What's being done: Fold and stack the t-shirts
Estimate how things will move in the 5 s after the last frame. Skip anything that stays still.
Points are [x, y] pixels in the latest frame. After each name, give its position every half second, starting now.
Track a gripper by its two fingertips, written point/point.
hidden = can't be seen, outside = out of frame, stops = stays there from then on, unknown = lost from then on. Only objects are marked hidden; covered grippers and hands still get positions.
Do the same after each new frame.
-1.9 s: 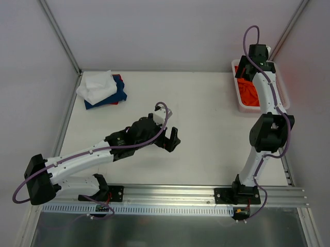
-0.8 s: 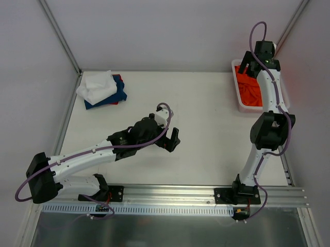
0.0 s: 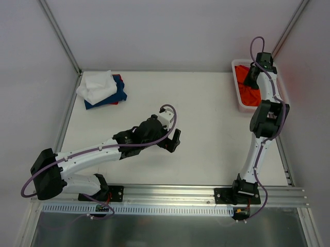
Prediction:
orange t-shirt: [253, 86] [253, 86] [254, 86] [251, 81] [238, 79] [224, 102] [212, 130] [191, 129] [188, 129] [190, 120] [193, 106]
robot's right gripper: [246, 86]/[251, 88] [243, 88]/[247, 90] [243, 92]/[243, 92] [246, 82]/[246, 82] [247, 50]/[247, 50] [270, 62]/[270, 62] [210, 98]/[210, 98] [195, 101]/[195, 101] [196, 99]/[196, 99] [199, 87]/[199, 87] [205, 69]/[205, 69]

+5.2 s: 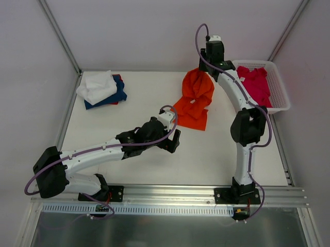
robot's left gripper: [163, 134]/[179, 143] [158, 135]/[175, 143] [151, 140]/[168, 144] stops
robot's right gripper: [202, 66]/[208, 66] [199, 98]/[206, 98] [182, 111]/[187, 110] [175, 116]/[181, 115] [172, 109]/[180, 107] [179, 106]/[187, 105] [179, 114]/[187, 113] [179, 114]/[186, 113] [175, 115]/[180, 114] [175, 115]/[179, 114] [176, 112]/[181, 111]

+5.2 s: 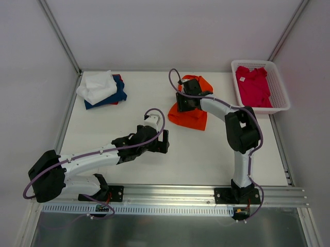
orange t-shirt: [192, 103] [192, 103] [192, 103] [192, 103] [192, 104] [192, 105] [184, 107] [216, 117] [237, 128] [247, 138] [207, 100]
robot's left gripper: [151, 140]/[169, 144] [151, 140]/[169, 144] [151, 140]/[169, 144] [151, 140]/[169, 144] [151, 140]/[169, 144] [151, 140]/[169, 144] [152, 140]/[169, 144] [148, 134]/[166, 137] [150, 129]/[168, 132] stops
robot's right gripper: [178, 111]/[183, 110] [179, 110]/[184, 109] [178, 113]/[183, 112] [177, 114]/[181, 114] [177, 113]/[177, 113] [184, 91]/[184, 91] [212, 71]/[212, 71] [227, 76]/[227, 76] [268, 82]/[268, 82] [256, 56]/[256, 56] [213, 46]/[213, 46]

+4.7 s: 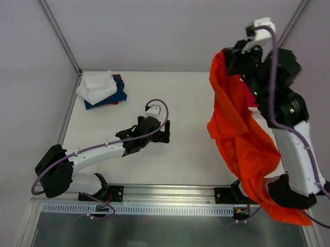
orange t-shirt: [247, 142] [188, 80] [208, 118] [202, 131] [193, 127] [192, 130] stops
robot's left gripper: [152, 130]/[170, 133] [152, 129]/[170, 133] [153, 129]/[170, 133] [153, 130]/[170, 133] [151, 130]/[169, 132] [150, 131]/[168, 133] [149, 134]/[167, 136] [148, 134]/[166, 136] stops
robot's right gripper: [226, 49]/[226, 49] [219, 45]/[219, 45] [232, 69]/[232, 69] [205, 56]/[205, 56] [198, 69]/[201, 68] [189, 91]/[196, 90] [175, 108]/[179, 108] [169, 115]/[174, 114] [170, 118]/[176, 117] stops

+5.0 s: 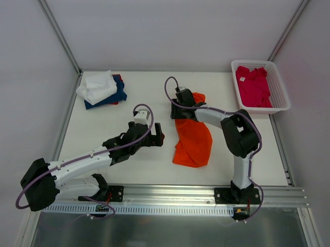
orange t-shirt: [192, 130] [192, 130] [192, 130] [192, 130] [192, 130] [193, 128] [193, 128] [193, 128] [193, 128] [185, 119] [192, 109]
robot's left gripper: [146, 134]/[164, 135] [146, 133]/[163, 135] [144, 134]/[162, 135] [144, 135]/[162, 137] [151, 144]/[167, 146] [160, 150]/[175, 152] [169, 157]/[179, 159] [173, 161]/[177, 161] [175, 159]/[176, 159] [149, 128]/[150, 128] [114, 108]/[115, 107]
robot's right gripper: [171, 116]/[176, 116] [172, 116]/[175, 115] [173, 113]/[177, 113] [176, 113]/[176, 113] [181, 94]/[181, 94] [193, 89]/[193, 89] [196, 89]/[196, 89] [196, 89]/[196, 89] [198, 88]/[198, 88] [225, 79]/[225, 79] [258, 76]/[258, 76]

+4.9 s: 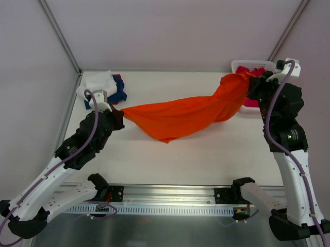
orange t-shirt: [193, 110] [186, 106] [175, 107] [173, 109] [175, 90] [175, 59] [175, 70] [175, 95] [174, 108] [174, 119] [174, 125]
robot's left gripper: [122, 111]/[122, 111] [76, 94]/[77, 94] [47, 72]/[48, 72] [64, 61]/[65, 61] [110, 34]/[111, 34] outside [113, 28]/[113, 28] [125, 83]/[125, 82] [128, 103]/[128, 103] [123, 122]/[129, 120] [123, 120]/[131, 118]
robot's right gripper: [253, 77]/[253, 77] [280, 73]/[280, 73] [292, 62]/[292, 62] [277, 49]/[277, 49] [241, 37]/[241, 37] [243, 5]/[243, 5] [224, 51]/[224, 51] [220, 90]/[220, 90] [216, 113]/[216, 113] [219, 131]/[222, 130] [216, 127]/[220, 127]

